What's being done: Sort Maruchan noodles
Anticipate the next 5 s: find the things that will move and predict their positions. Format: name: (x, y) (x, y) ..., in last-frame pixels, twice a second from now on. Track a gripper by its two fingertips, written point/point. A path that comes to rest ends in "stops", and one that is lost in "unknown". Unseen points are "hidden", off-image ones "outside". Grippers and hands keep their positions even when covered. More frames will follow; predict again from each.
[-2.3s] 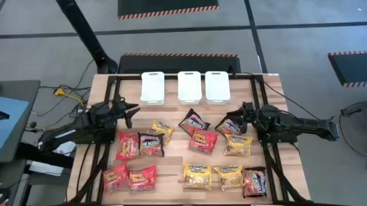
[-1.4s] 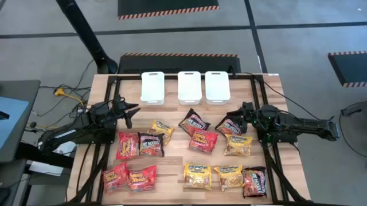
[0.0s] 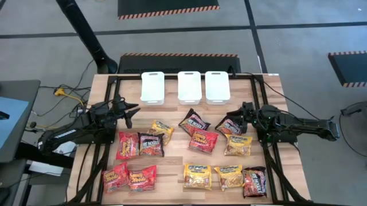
robot's left gripper: (139, 106)/(141, 109) (139, 106)/(141, 109) (139, 105)/(141, 108) (138, 102)/(140, 104) (139, 103)/(140, 105) (139, 103)/(140, 105) (136, 101)/(139, 103) (135, 93)/(135, 96) (132, 88)/(133, 92) (146, 97)/(147, 101) (153, 112)/(154, 116)
robot's right gripper: (226, 117)/(227, 114) (226, 117)/(227, 114) (226, 117)/(227, 114) (226, 117)/(227, 114) (226, 116)/(227, 113) (226, 116)/(227, 113) (226, 116)/(227, 113) (226, 116)/(227, 113) (227, 114)/(227, 110) (229, 109)/(229, 105) (229, 109)/(229, 105)

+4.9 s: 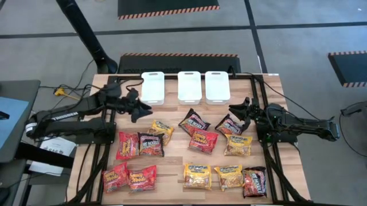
robot's left gripper: (152, 109)/(153, 113) (153, 119)/(154, 124) (148, 122)/(149, 128) (149, 129)/(150, 135) (149, 132)/(150, 138) (148, 135)/(148, 141) (149, 135)/(149, 139) (149, 138)/(149, 138) (153, 139)/(153, 139) (156, 137)/(156, 137) (156, 138)/(156, 139)

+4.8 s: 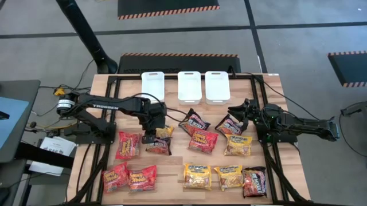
black Fire Noodle packet: (158, 145) (159, 145) (159, 145) (159, 145) (160, 145) (164, 144) (168, 131) (164, 96) (154, 77) stops
robot's left gripper: (156, 138)/(156, 138) (158, 132)/(157, 136) (157, 132)/(157, 138) (158, 136)/(157, 142) (158, 139)/(158, 140) (161, 141)/(161, 141) (165, 127)/(165, 127) (159, 90)/(159, 90) (148, 70)/(148, 70) (150, 73)/(150, 73) (153, 75)/(153, 75)

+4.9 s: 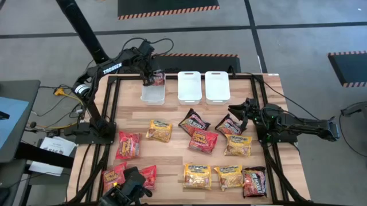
robot's left gripper: (152, 75)/(152, 75) (152, 75)/(152, 75) (150, 72)/(152, 76) (152, 66)/(154, 69) (155, 78)/(157, 82) (160, 82)/(161, 86) (154, 81)/(155, 85) (150, 93)/(150, 97) (145, 111)/(145, 116) (149, 119)/(149, 124) (149, 121)/(149, 126)
robot's right gripper: (228, 109)/(229, 105) (228, 109)/(229, 105) (228, 109)/(229, 105) (232, 103)/(232, 100) (242, 97)/(241, 92) (243, 92)/(243, 84) (222, 114)/(221, 106) (212, 136)/(210, 128) (203, 154)/(203, 146) (198, 168)/(199, 159) (197, 172)/(198, 163)

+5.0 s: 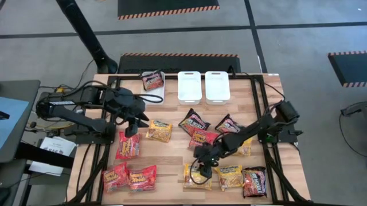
yellow Maruchan noodle packet: (198, 176) (198, 176) (200, 176) (200, 173) (200, 155) (201, 123) (211, 95) (215, 86) (216, 81) (217, 77) (217, 76)
robot's left gripper: (149, 121)/(149, 126) (149, 119)/(149, 124) (149, 119)/(149, 124) (149, 119)/(149, 124) (148, 119)/(148, 124) (148, 116)/(149, 122) (149, 113)/(149, 119) (149, 101)/(150, 107) (149, 91)/(151, 95) (149, 85)/(152, 90) (148, 83)/(151, 88)
robot's right gripper: (197, 172)/(198, 163) (199, 174)/(201, 166) (202, 172)/(204, 168) (202, 171)/(202, 171) (201, 153)/(201, 153) (206, 119)/(206, 118) (213, 87)/(213, 87) (220, 71)/(220, 71) (220, 69)/(220, 69) stops

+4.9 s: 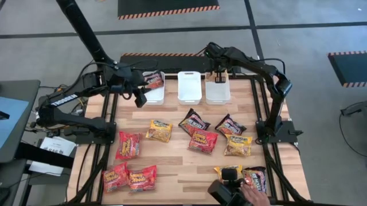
robot's left gripper: (149, 84)/(151, 89) (148, 83)/(151, 88) (148, 83)/(151, 88) (148, 84)/(150, 89) (150, 87)/(152, 92) (149, 100)/(150, 104) (142, 110)/(142, 114) stops
robot's right gripper: (217, 69)/(217, 69) (220, 69)/(220, 69) (219, 69)/(219, 66) (218, 73)/(218, 69) (215, 90)/(216, 83) (212, 112)/(215, 104) (213, 130)/(215, 121) (221, 147)/(222, 137) (225, 135)/(228, 125) (216, 129)/(219, 121) (207, 136)/(208, 127)

